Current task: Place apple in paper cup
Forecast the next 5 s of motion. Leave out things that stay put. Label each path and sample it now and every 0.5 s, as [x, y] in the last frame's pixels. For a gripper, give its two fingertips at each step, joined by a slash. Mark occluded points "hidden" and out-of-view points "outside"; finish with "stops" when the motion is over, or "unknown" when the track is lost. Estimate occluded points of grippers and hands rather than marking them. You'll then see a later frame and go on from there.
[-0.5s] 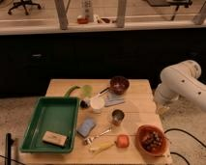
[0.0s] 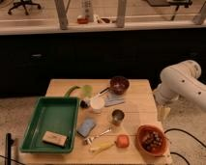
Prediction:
robot's right gripper: [161, 120]/[155, 96] [161, 120]/[155, 96] [161, 120]/[155, 96] [157, 127]/[149, 103] [155, 134]/[145, 109] [153, 141]/[141, 115] [150, 147]/[136, 122] [147, 152]/[132, 126] [145, 155]/[130, 130] [143, 156]/[127, 132] [141, 158]/[125, 133]

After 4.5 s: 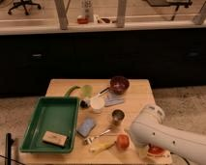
robot's right gripper: [143, 156]/[127, 132] [141, 158]/[125, 133] [140, 158]/[123, 134] [139, 159]/[122, 135] [138, 159]/[121, 135] [137, 158]/[121, 135] [137, 158]/[120, 135] [136, 158]/[119, 135] stops

